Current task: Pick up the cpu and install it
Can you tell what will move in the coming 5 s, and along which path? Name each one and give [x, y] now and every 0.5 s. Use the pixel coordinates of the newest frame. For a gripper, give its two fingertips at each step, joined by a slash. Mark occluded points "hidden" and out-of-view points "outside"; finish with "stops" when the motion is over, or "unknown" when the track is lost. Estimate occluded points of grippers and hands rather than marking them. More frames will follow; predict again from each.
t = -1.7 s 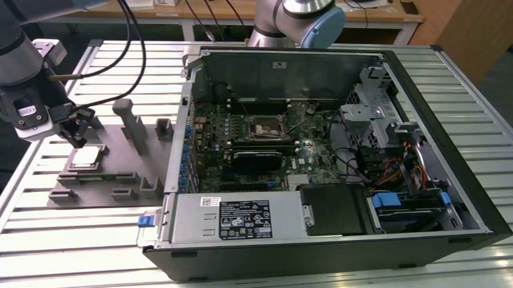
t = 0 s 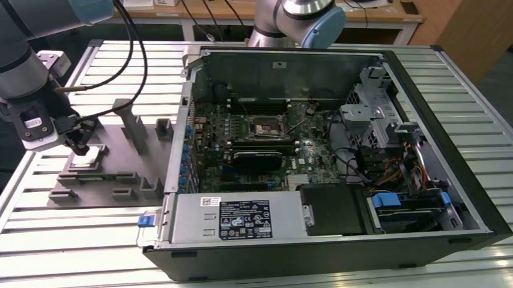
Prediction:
gripper: [85, 152]/[85, 152] [85, 152]/[85, 152] [87, 152]/[83, 152] [92, 152]/[78, 152] [95, 152]/[74, 151] [97, 152]/[72, 151] [98, 153]/[73, 153] stops

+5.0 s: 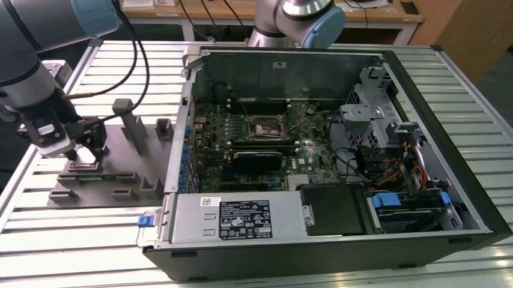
square silver cpu: [86, 157] [86, 157] [86, 157] [86, 157] [86, 157] [86, 157] [85, 155] [82, 151] [79, 147] [76, 143] [72, 138]
gripper: [100, 155]/[76, 156] [101, 156]/[76, 157] [101, 157]/[77, 157] [101, 157]/[77, 157] [101, 157]/[77, 157] [100, 157]/[78, 157] [99, 155]/[77, 156] [97, 152]/[74, 152] [94, 149]/[71, 149] [91, 145]/[68, 145] [87, 139]/[63, 140]

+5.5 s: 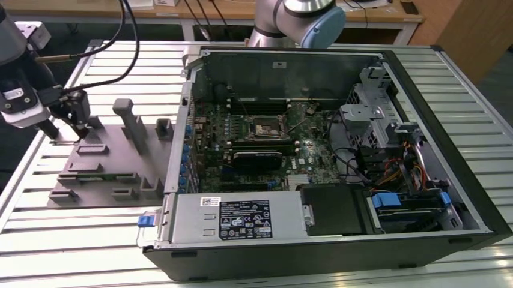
square silver cpu: [68, 133] [64, 128] [61, 123] [58, 120] [55, 116] [52, 113] [48, 108] [44, 103] [40, 97] [36, 92] [32, 87]
gripper: [84, 134]/[59, 135] [80, 129]/[55, 130] [77, 125]/[51, 126] [75, 122]/[49, 123] [73, 119]/[46, 119] [70, 115]/[43, 115] [66, 109]/[38, 109] [63, 105]/[35, 106] [60, 100]/[31, 101] [56, 94]/[27, 95] [52, 89]/[22, 89]

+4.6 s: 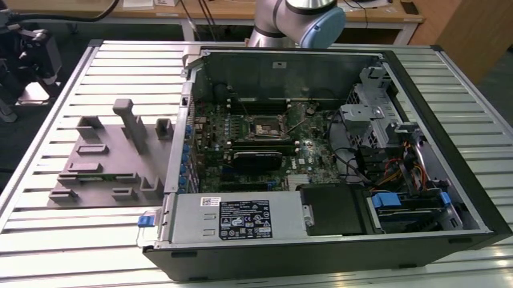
square silver cpu: [35, 91] [31, 86] [28, 81] [25, 79] [23, 76] [22, 74] [26, 74] [32, 74] [38, 74] [43, 74] [48, 74]
gripper: [55, 93]/[26, 94] [51, 88]/[21, 88] [48, 82]/[17, 83] [45, 78]/[14, 79] [44, 77]/[13, 77] [45, 76]/[14, 77] [49, 76]/[18, 77] [54, 76]/[23, 77] [59, 76]/[28, 77] [64, 76]/[33, 77] [69, 76]/[38, 77]

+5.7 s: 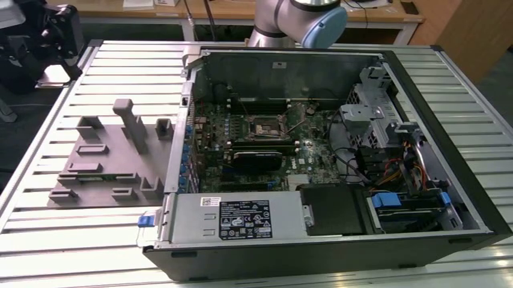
square silver cpu: [55, 74] [61, 74] [67, 74] [73, 74] [78, 73] [84, 73] [89, 73] [94, 73] [99, 73] [104, 72] [109, 72]
gripper: [76, 76]/[45, 77] [82, 76]/[52, 77] [88, 76]/[57, 77] [93, 76]/[62, 77] [98, 76]/[67, 77] [103, 76]/[72, 77] [107, 76]/[77, 76] [112, 76]/[82, 76] [117, 76]/[86, 76] [122, 76]/[92, 76] [128, 76]/[98, 76]

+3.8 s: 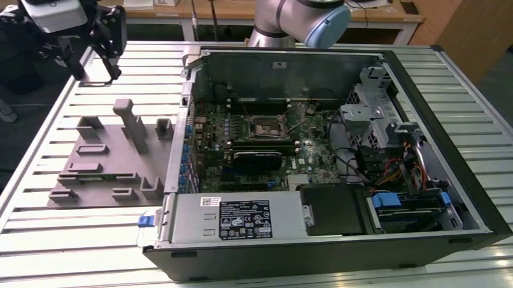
square silver cpu: [97, 73] [102, 73] [107, 72] [112, 72] [118, 72] [124, 72] [129, 72] [134, 72] [139, 72] [144, 72] [149, 72]
gripper: [115, 76]/[85, 76] [120, 76]/[90, 76] [125, 76]/[95, 76] [131, 76]/[101, 76] [136, 76]/[106, 76] [141, 76]/[112, 76] [147, 76]/[117, 76] [151, 76]/[122, 76] [156, 76]/[127, 76] [161, 76]/[132, 76] [166, 76]/[137, 76]

